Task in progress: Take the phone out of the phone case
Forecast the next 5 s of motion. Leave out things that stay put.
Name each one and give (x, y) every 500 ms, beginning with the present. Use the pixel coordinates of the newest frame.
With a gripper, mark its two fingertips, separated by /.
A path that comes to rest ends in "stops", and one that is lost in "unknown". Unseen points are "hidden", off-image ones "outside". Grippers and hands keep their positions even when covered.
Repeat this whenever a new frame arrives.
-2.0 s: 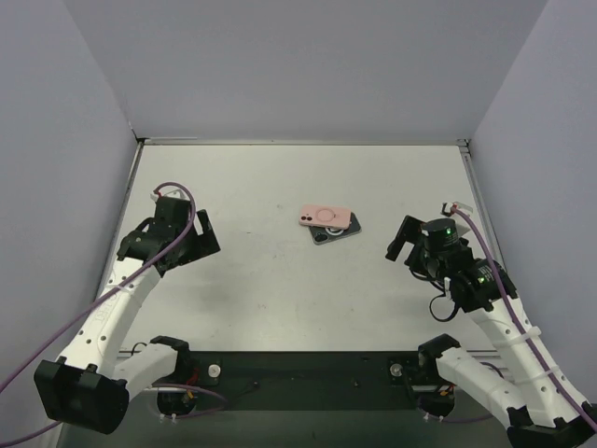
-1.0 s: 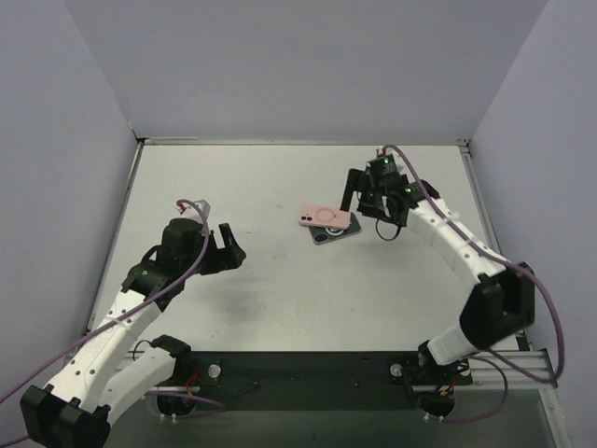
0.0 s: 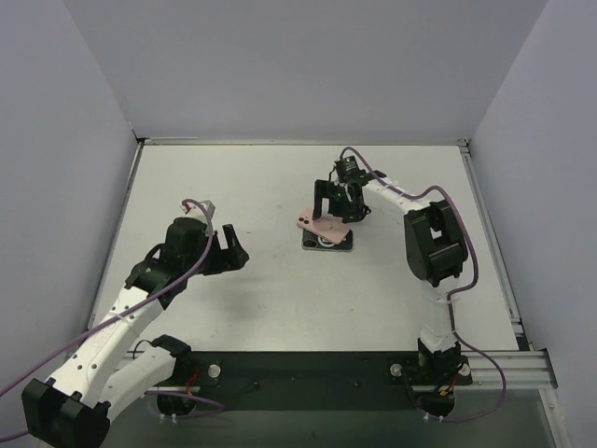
pink phone case: (323, 226) (318, 235) (308, 244) (294, 255) (283, 265) (277, 273) (274, 266) (271, 259) hidden hidden hidden
teal phone: (323, 226) hidden hidden hidden (285, 264) hidden hidden hidden hidden hidden hidden
dark phone in clear case: (327, 240) (316, 249) (313, 252) (313, 252) (313, 252) (313, 252) hidden hidden (313, 252) stops
robot's left gripper: (220, 260)/(247, 256) (221, 260)/(248, 256) (203, 255)/(232, 248) (223, 263)/(241, 247) (254, 268)/(267, 252) (258, 270)/(269, 258) (268, 258)/(270, 256) (262, 254)/(264, 252) (259, 260)/(261, 258) (257, 263)/(268, 256) (255, 254)/(274, 234)
robot's right gripper: (312, 220)/(342, 223) (304, 247)/(333, 240) (309, 248)/(332, 247) (296, 253)/(318, 256) (272, 272)/(294, 273) (265, 278)/(288, 278) (266, 274)/(294, 274) (266, 273)/(295, 261) (267, 282)/(286, 271) (273, 276)/(277, 273) (292, 262)/(296, 262)

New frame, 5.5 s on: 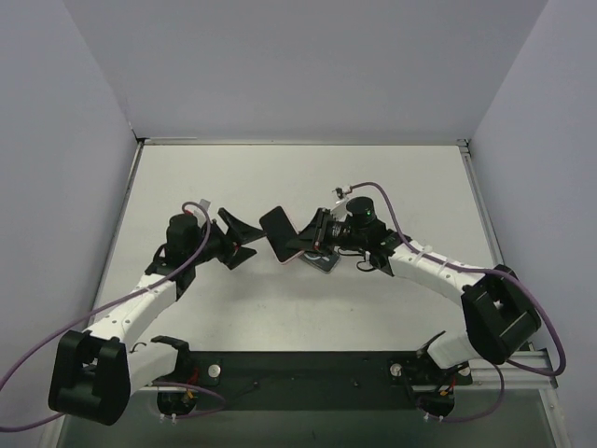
pink phone case: (282, 234) (270, 232) (265, 231) (263, 231) (262, 229) (260, 226) (252, 198) (242, 157) (235, 143) (241, 150) (239, 151)
teal phone: (282, 234) (270, 232) (265, 231) (263, 231) (262, 229) (260, 225) (252, 197) (242, 157) (235, 143) (241, 150) (239, 151)
robot's left gripper: (255, 250)/(265, 232) (265, 236)/(267, 223) (267, 226)/(267, 222) (264, 224)/(264, 222) (263, 222)/(263, 220) (262, 219)/(262, 217) (253, 191)/(252, 189) (242, 147)/(241, 146) (233, 131)/(231, 130) (241, 138)/(239, 137) (242, 141)/(240, 140)
robot's right gripper: (288, 245)/(290, 246) (277, 240)/(278, 243) (273, 243)/(274, 246) (294, 233)/(298, 248) (290, 240)/(292, 247) (283, 236)/(283, 239) (280, 205)/(279, 209) (276, 162)/(273, 166) (271, 146)/(267, 151) (275, 161)/(275, 164) (267, 167)/(269, 170)

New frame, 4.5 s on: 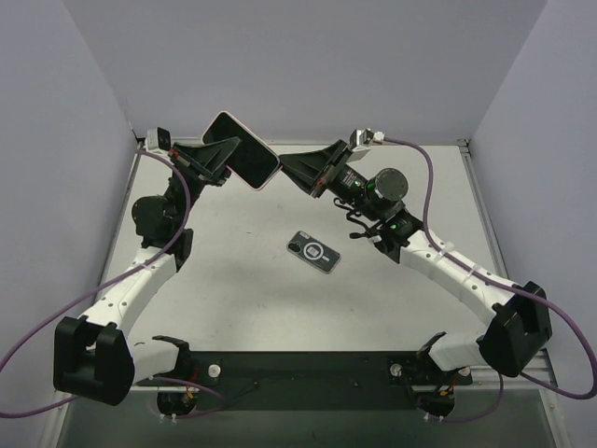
pink phone case: (241, 150) (239, 151) (235, 154) (278, 196) (368, 213) (367, 254) (361, 264) (361, 264) (354, 260) (352, 266) (353, 270)
teal phone: (241, 150) (239, 151) (235, 154) (278, 196) (367, 212) hidden (360, 264) hidden (353, 260) (351, 266) (351, 270)
robot's left gripper: (241, 138)/(239, 137) (242, 141)/(240, 140) (237, 142)/(235, 141) (275, 195)/(267, 178) (294, 224)/(295, 206) (304, 254)/(314, 236) (307, 258)/(318, 240) (312, 267)/(323, 249) (313, 273)/(325, 256) (319, 277)/(336, 268) (328, 287)/(349, 297)
robot's right gripper: (275, 161)/(275, 165) (267, 168)/(269, 170) (254, 170)/(255, 171) (296, 204)/(298, 206) (374, 217)/(378, 218) (375, 262)/(379, 262) (367, 282)/(373, 282) (362, 285)/(368, 285) (350, 277)/(354, 277) (353, 283)/(356, 283) (349, 290)/(353, 290)

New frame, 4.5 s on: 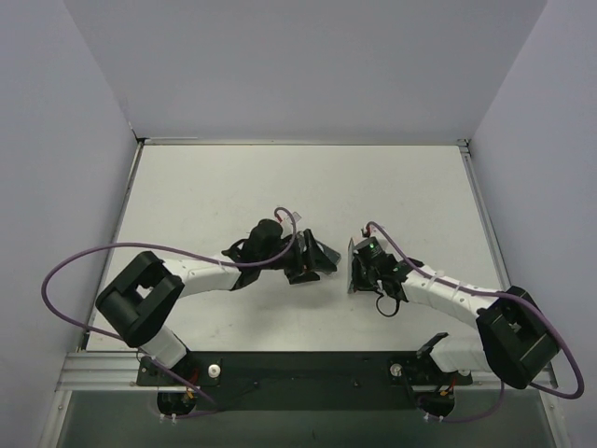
pink phone case: (352, 266) (353, 270) (354, 274) (355, 275) (355, 275) (360, 269) (374, 261) (402, 250) stops
teal phone: (351, 266) (351, 270) (351, 274) (350, 275) (348, 275) (328, 259) (293, 241) (244, 230) (233, 222) (248, 212) (253, 210)
robot's left gripper: (319, 277)/(336, 268) (328, 287)/(350, 298) (329, 281)/(351, 294) (331, 282)/(350, 293) (331, 282)/(340, 286) (329, 280)/(329, 280) (280, 241)/(280, 241) (239, 236)/(239, 236) (233, 231)/(233, 231) (243, 217)/(243, 217) (241, 225)/(248, 215)
robot's right gripper: (353, 283)/(356, 283) (349, 290)/(353, 291) (347, 294)/(351, 295) (347, 293)/(351, 294) (348, 291)/(352, 292) (352, 291)/(356, 292) (375, 269)/(379, 271) (397, 238)/(417, 262) (368, 247)/(399, 258) (320, 245)/(350, 247) (303, 270)/(332, 261)

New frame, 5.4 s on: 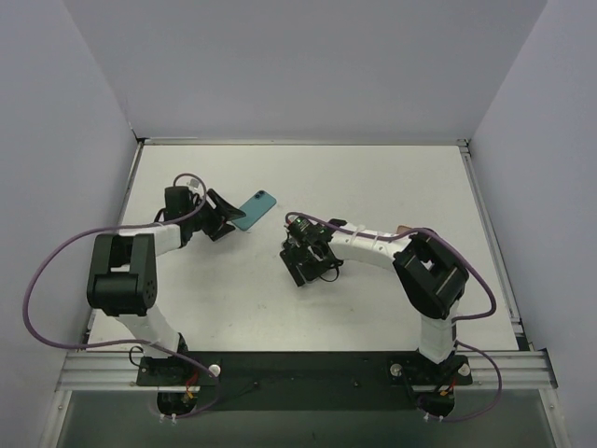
dark phone in clear case: (302, 259) (302, 260) (307, 271) (309, 275) (305, 278) (297, 279) (294, 280) hidden hidden (336, 257) (335, 250)
robot's left gripper: (234, 227)/(244, 214) (238, 253)/(251, 239) (271, 273)/(284, 259) (298, 268)/(307, 259) (306, 262)/(308, 260) (296, 268)/(299, 267) (288, 275)/(292, 274) (289, 275)/(292, 274) (297, 270)/(321, 256) (296, 260)/(316, 247) (303, 252)/(312, 239)
robot's right gripper: (302, 283)/(329, 268) (303, 281)/(325, 270) (303, 291)/(325, 288) (302, 297)/(323, 296) (308, 290)/(334, 287) (299, 284)/(329, 271) (294, 301)/(315, 287) (304, 299)/(307, 297) (319, 286)/(323, 285) (340, 277)/(344, 277) (331, 268)/(332, 270)

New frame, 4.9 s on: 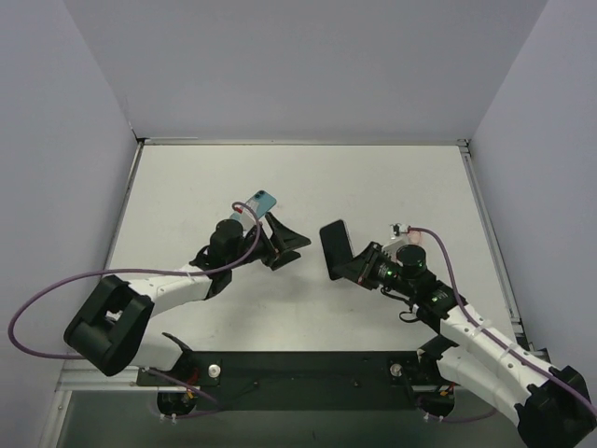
dark phone in clear case: (338, 250) (323, 248) (312, 243) (305, 238) (303, 238) (302, 238) (300, 233) (293, 211) (285, 178) (277, 145) (275, 130)
robot's left gripper: (299, 253)/(309, 240) (313, 246)/(317, 235) (316, 241)/(317, 235) (313, 233)/(313, 232) (309, 233)/(309, 232) (307, 233)/(308, 232) (306, 234)/(306, 232) (296, 198)/(295, 197) (286, 153)/(285, 153) (278, 126)/(277, 125) (276, 115)/(275, 115)
robot's right gripper: (334, 268)/(336, 270) (320, 266)/(321, 267) (309, 261)/(309, 263) (315, 260)/(315, 267) (318, 257)/(318, 262) (318, 255)/(318, 261) (319, 254)/(319, 256) (312, 215)/(311, 219) (310, 168)/(306, 172) (309, 135)/(302, 140) (312, 123)/(304, 128)

